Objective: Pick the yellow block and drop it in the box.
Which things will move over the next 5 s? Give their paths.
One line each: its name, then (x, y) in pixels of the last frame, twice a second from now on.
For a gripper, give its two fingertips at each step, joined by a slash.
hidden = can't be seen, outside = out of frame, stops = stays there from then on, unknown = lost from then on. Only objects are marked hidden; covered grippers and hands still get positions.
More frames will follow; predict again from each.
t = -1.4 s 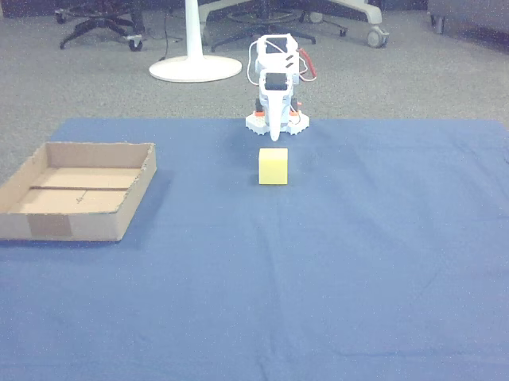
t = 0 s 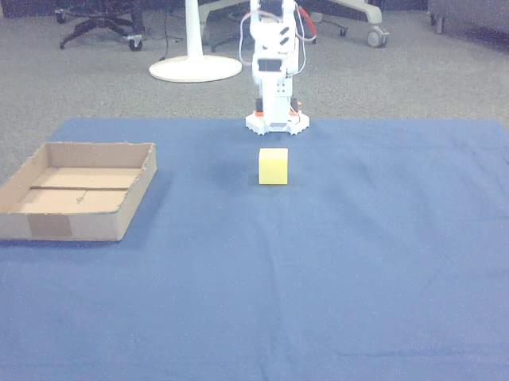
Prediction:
yellow block: (273, 166) (273, 166) (271, 155) (241, 124) (171, 150) (101, 177) (45, 198) stops
white robot gripper: (268, 125)/(269, 124) (269, 162)/(270, 154) (268, 167)/(269, 154) (243, 127)/(247, 122) (191, 122)/(202, 127) (139, 116)/(156, 131) (114, 115)/(135, 135) (201, 129)/(211, 136) (271, 140)/(271, 137) stops

